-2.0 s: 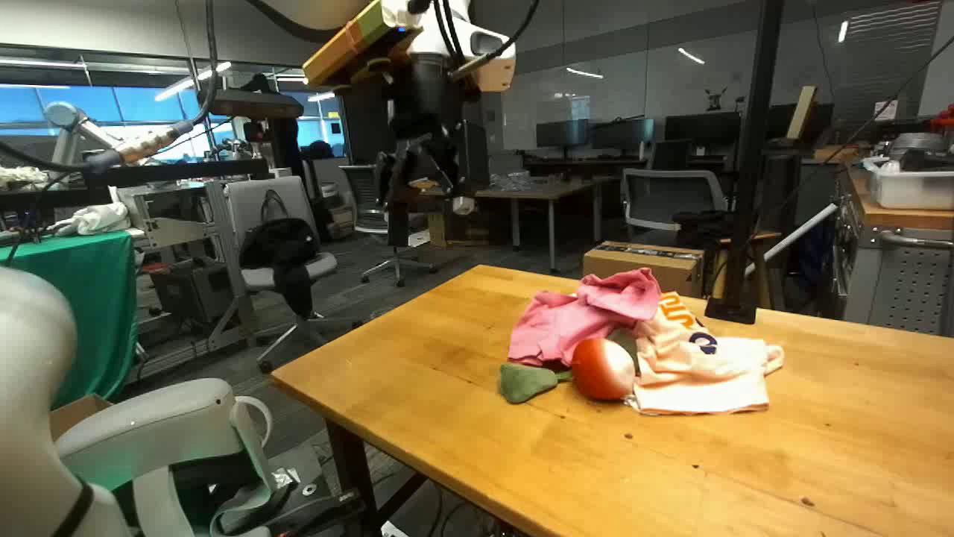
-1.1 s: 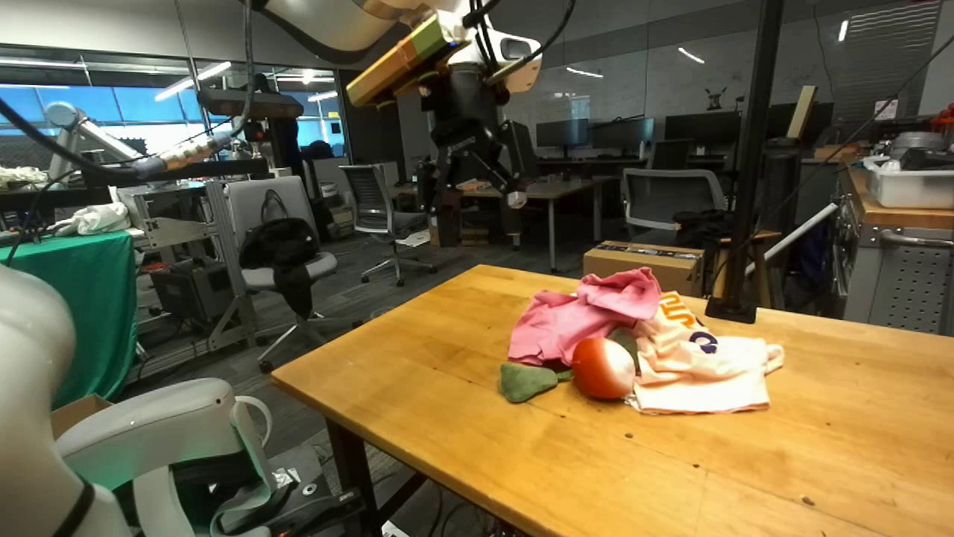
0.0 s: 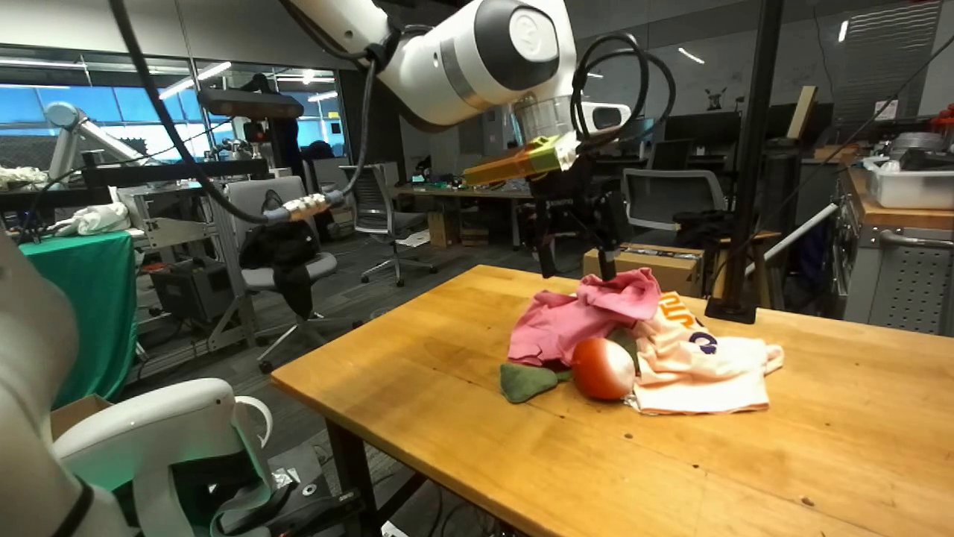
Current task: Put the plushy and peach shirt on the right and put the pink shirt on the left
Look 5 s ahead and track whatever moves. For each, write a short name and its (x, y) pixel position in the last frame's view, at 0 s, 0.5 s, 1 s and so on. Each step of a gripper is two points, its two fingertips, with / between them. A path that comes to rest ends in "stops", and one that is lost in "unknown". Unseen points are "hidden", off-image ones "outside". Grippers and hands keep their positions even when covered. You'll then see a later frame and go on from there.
red radish plush toy: (583, 370) (583, 370) (583, 370) (583, 370) (585, 372) (587, 372) (598, 355) (620, 319) (652, 263) (680, 240) (777, 204)
gripper: (610, 278)/(553, 277) (605, 333)/(556, 321) (629, 356)/(581, 340) (639, 365)/(592, 346) (641, 382)/(600, 362) (623, 379)/(609, 370) (625, 363)/(616, 358) (657, 296)/(646, 294) (686, 231)/(673, 233) (711, 216)/(696, 219) (850, 168)/(817, 172)

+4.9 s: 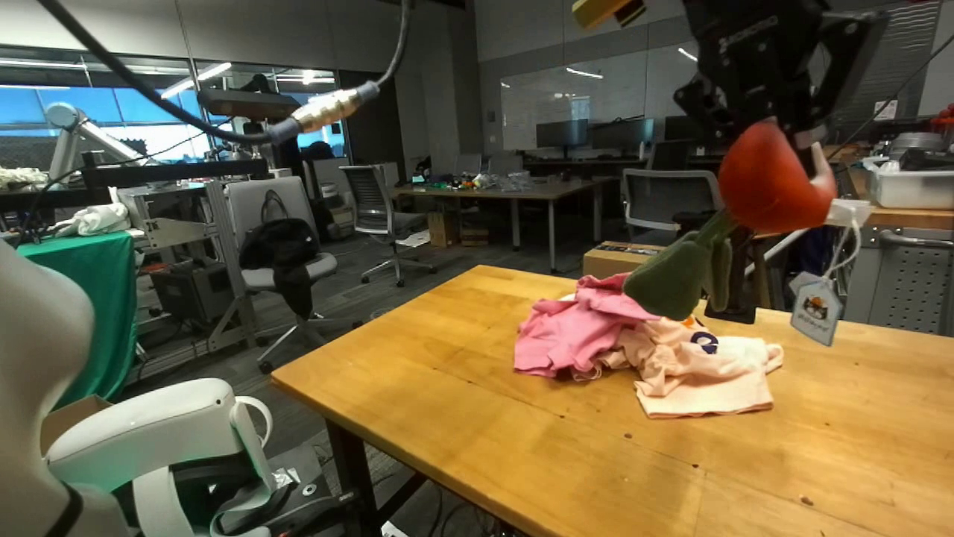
red radish plush toy: (745, 213) (864, 178) (914, 239) (931, 287) (945, 304) hidden hidden hidden hidden hidden hidden
gripper: (805, 182)/(778, 186) outside/(935, 139) outside outside outside outside outside outside/(815, 108) (711, 163)/(627, 159) (611, 253)/(546, 240) (608, 294)/(548, 287)

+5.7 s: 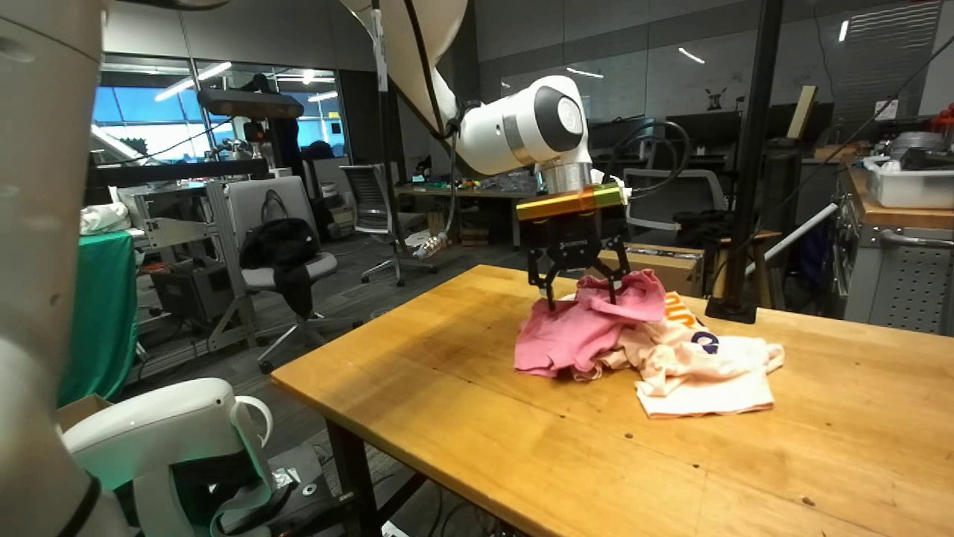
pink shirt: (583, 324) (584, 329) (585, 335) (586, 339) (590, 337) (595, 329) (601, 311) (614, 291) (627, 270) (623, 252) (587, 253)
gripper: (613, 305)/(556, 310) (614, 317)/(558, 325) (615, 328)/(561, 336) (602, 341)/(575, 345) (593, 343)/(589, 343) (597, 325)/(593, 326) (606, 299)/(601, 300) (615, 273)/(611, 275) (635, 241)/(631, 243) (646, 200)/(641, 202) (589, 208)/(584, 208)

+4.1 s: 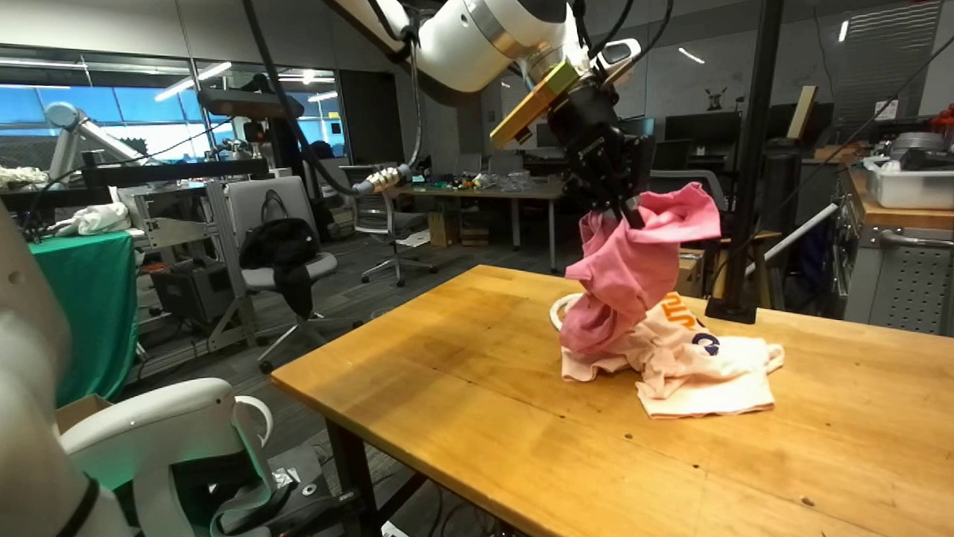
pink shirt: (630, 264) (621, 248) (571, 258) (511, 274) (451, 290) (419, 295) (400, 301) (390, 323) stops
gripper: (641, 228)/(637, 230) (635, 200)/(630, 202) (570, 211)/(565, 211) (502, 233)/(497, 232) (448, 257)/(445, 256) (411, 265)/(408, 263) (390, 267)/(386, 264) (376, 294)/(355, 278) (363, 316)/(307, 283) (398, 291)/(325, 273) (535, 254)/(460, 261)

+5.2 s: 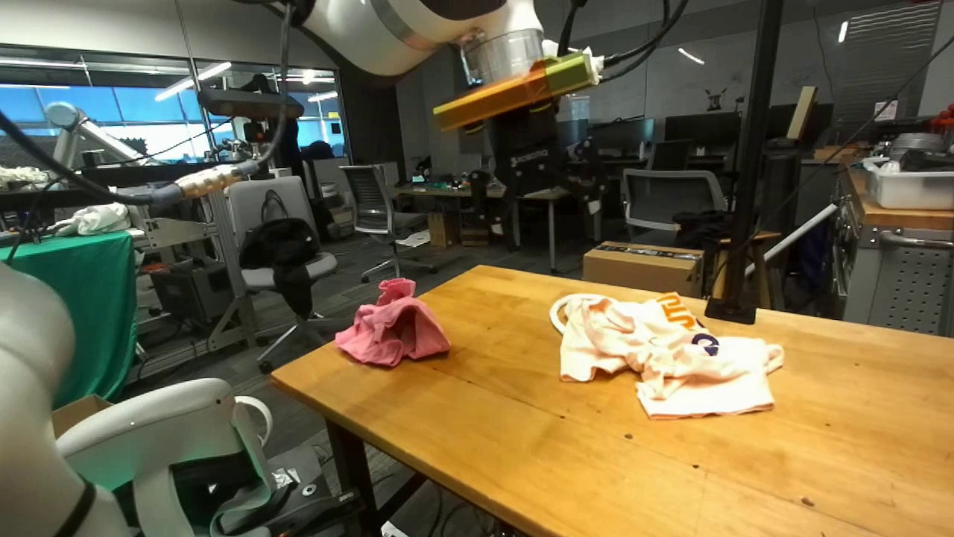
peach printed shirt: (672, 355) (672, 355) (672, 355) (672, 356) (670, 357) (670, 359) (672, 362) (689, 353) (736, 325) (790, 305) (856, 304)
gripper: (589, 235)/(516, 250) (679, 228)/(610, 253) (704, 265)/(638, 282) (717, 303)/(652, 308) (708, 342)/(643, 334) (699, 366)/(635, 354) (688, 368)/(651, 361) (694, 338)/(688, 337) (731, 290)/(725, 291) (813, 252)/(806, 254) (895, 241)/(887, 244)

